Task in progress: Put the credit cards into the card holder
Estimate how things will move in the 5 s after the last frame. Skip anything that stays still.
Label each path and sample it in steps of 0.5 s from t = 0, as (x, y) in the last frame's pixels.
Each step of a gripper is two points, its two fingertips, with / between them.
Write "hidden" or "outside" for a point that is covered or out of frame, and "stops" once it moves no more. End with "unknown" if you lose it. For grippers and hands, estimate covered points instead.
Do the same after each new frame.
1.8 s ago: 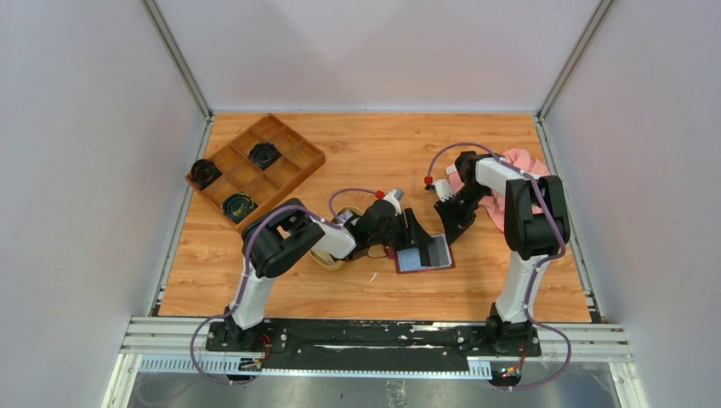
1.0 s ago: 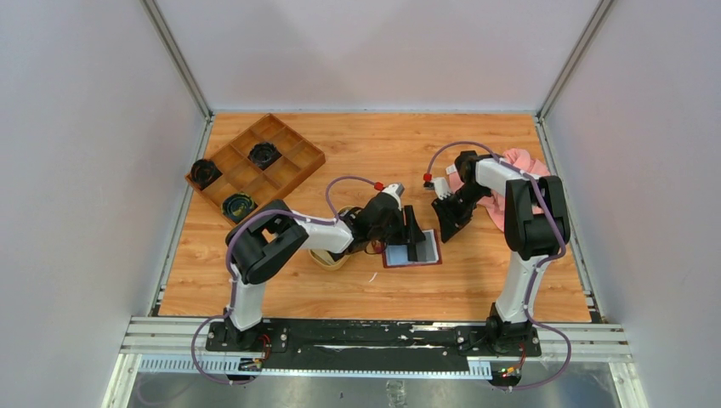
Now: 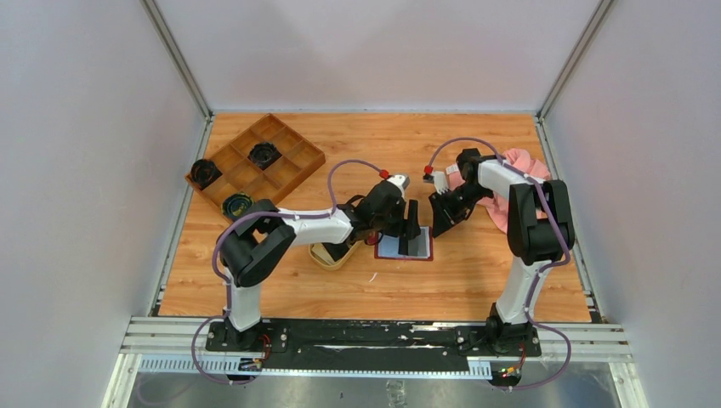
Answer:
robot's left gripper: (399, 226)/(419, 231) (398, 213)/(406, 215) (396, 236)/(396, 236) (398, 240)/(398, 240) (407, 244)/(407, 244) (403, 238)/(408, 240) (340, 207)/(370, 221) (293, 220)/(325, 225) (271, 228)/(302, 223) (263, 234)/(292, 226) (261, 234)/(290, 226)
robot's right gripper: (433, 236)/(435, 234) (431, 235)/(431, 235) (431, 237)/(431, 237) (431, 240)/(431, 240) (430, 240)/(430, 240) (432, 238)/(433, 238) (435, 208)/(443, 192) (367, 227)/(369, 211) (329, 239)/(335, 225) (321, 253)/(334, 234) (322, 252)/(336, 233)

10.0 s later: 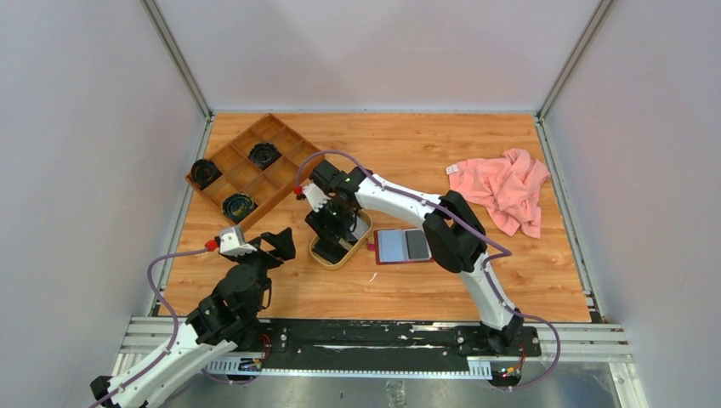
robot's left gripper: (260, 236)/(288, 227) (260, 236)/(288, 227) (260, 236)/(288, 227) (260, 236)/(288, 227) (260, 236)/(288, 227) (259, 236)/(287, 226) (259, 236)/(287, 226) (259, 236)/(287, 227) (259, 236)/(287, 227) (275, 235)/(301, 231) (298, 239)/(314, 234)
robot's right gripper: (328, 250)/(336, 240) (328, 253)/(336, 244) (329, 253)/(337, 244) (327, 256)/(334, 248) (326, 258)/(332, 251) (323, 258)/(328, 253) (321, 260)/(326, 256) (322, 262)/(325, 259) (325, 258)/(325, 258) (333, 247)/(333, 247) (333, 243)/(333, 243)

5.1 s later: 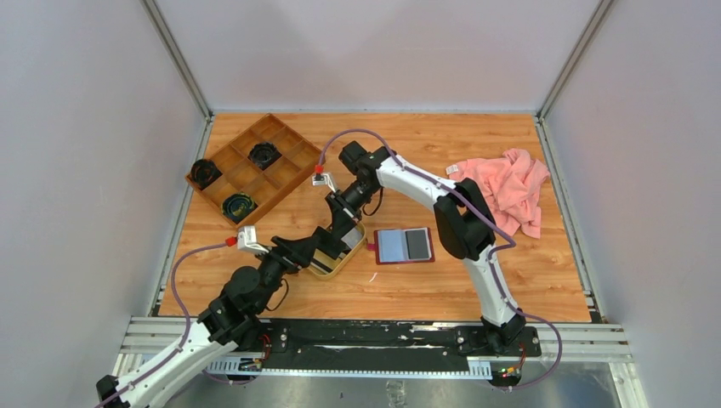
robot's left gripper: (302, 240)/(316, 235) (308, 238)/(316, 232) (312, 241)/(320, 236) (314, 239)/(315, 238) (316, 236)/(316, 236) (313, 233)/(313, 233) (316, 226)/(316, 226) (324, 224)/(324, 224) stops
robot's right gripper: (333, 241)/(333, 241) (333, 241)/(333, 241) (333, 242)/(333, 242) (333, 242)/(333, 242) (334, 243)/(336, 242) (339, 237)/(340, 235) (338, 230)/(338, 228) (341, 221)/(340, 220) stops

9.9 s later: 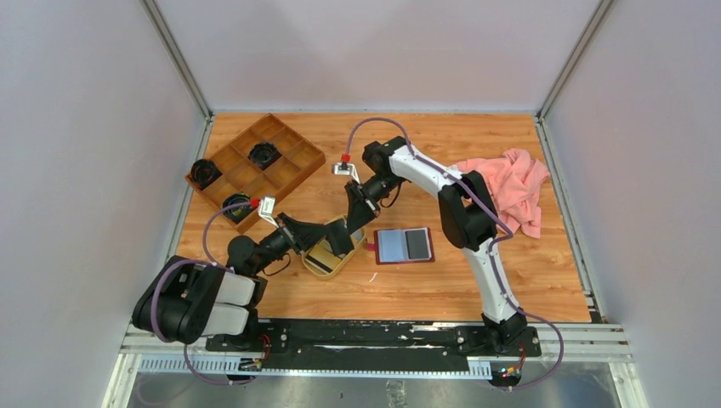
black credit card: (338, 238) (335, 241) (331, 246) (328, 252) (328, 252) hidden hidden hidden hidden hidden hidden
gold credit card: hidden (339, 233) (338, 224) (345, 210) (379, 224) (411, 238) (417, 244) (417, 247) (415, 246) stops
robot's left gripper: (330, 226)/(330, 226) (326, 231)/(326, 231) (320, 230)/(323, 228) (302, 210)/(309, 211) (294, 221)/(310, 224) (350, 243)/(369, 254) (368, 236)/(387, 243) (378, 236)/(392, 243) (381, 241)/(389, 245) stops
robot's right gripper: (346, 234)/(346, 234) (341, 233)/(341, 233) (339, 227)/(339, 227) (350, 209)/(350, 209) (383, 221)/(383, 221) (417, 237)/(417, 237) (421, 242)/(421, 242) (420, 245)/(420, 245) (418, 244)/(418, 244) stops

